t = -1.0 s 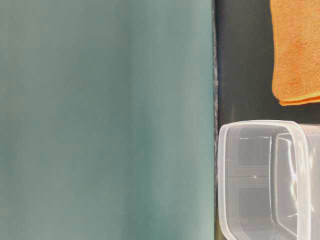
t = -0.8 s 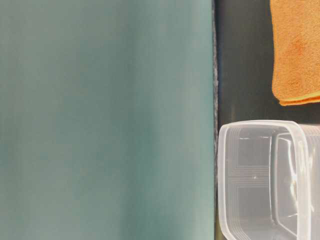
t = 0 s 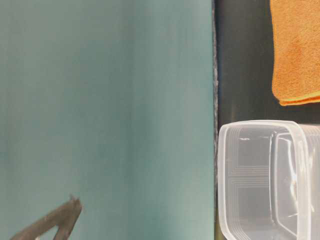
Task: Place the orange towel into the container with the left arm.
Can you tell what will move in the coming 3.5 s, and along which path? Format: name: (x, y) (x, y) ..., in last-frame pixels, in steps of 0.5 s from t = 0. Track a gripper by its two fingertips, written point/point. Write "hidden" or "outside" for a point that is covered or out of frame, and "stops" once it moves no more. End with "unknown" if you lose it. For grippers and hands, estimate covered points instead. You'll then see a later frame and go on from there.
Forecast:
orange towel: (298, 52) (298, 52) (298, 52) (298, 52) (296, 54) (278, 71) (227, 113) (176, 156)
black robot gripper: (73, 198)/(82, 205) (154, 117)/(160, 126) (235, 37)/(239, 48) (313, 11)/(314, 23) (319, 14)/(319, 29) (299, 40)/(299, 50) (233, 94)/(234, 104) (167, 148)/(169, 157)

